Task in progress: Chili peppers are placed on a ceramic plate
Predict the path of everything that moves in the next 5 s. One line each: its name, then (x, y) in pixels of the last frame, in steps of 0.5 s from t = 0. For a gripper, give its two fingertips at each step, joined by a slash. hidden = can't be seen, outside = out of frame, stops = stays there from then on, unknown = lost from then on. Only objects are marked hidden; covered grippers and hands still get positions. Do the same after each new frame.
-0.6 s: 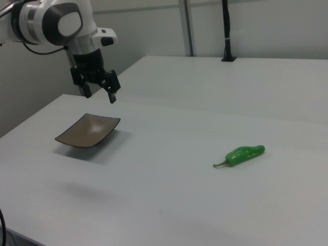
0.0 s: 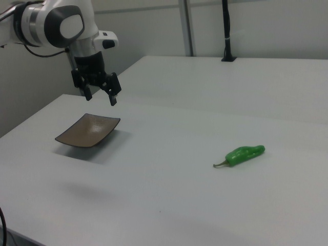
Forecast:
green chili pepper: (243, 155) (243, 155) (243, 155) (243, 155) (243, 155) (243, 155) (243, 155) (243, 155) (243, 155) (243, 155) (213, 140)
gripper: (114, 105)/(91, 100) (116, 105)/(93, 100) (135, 109)/(113, 103) (169, 113)/(149, 106) (200, 116)/(180, 108) (226, 129)/(207, 120) (240, 141)/(222, 131) (247, 154)/(229, 144) (248, 160)/(232, 150) (244, 158)/(236, 153) (233, 150)/(224, 146)

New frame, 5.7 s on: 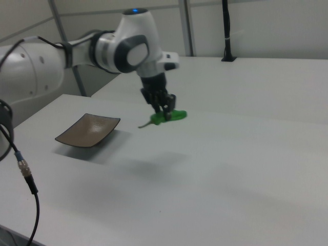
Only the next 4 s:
green chili pepper: (167, 117) (133, 115) (100, 113) (98, 119) (96, 124) (94, 129) stops
gripper: (168, 119)/(160, 115) (126, 113)/(117, 110) (103, 114)/(94, 112) (98, 118)/(89, 116) (94, 125)/(85, 123) (96, 126)/(83, 123) (99, 117)/(81, 112) (97, 107)/(77, 102) (102, 99)/(83, 92)

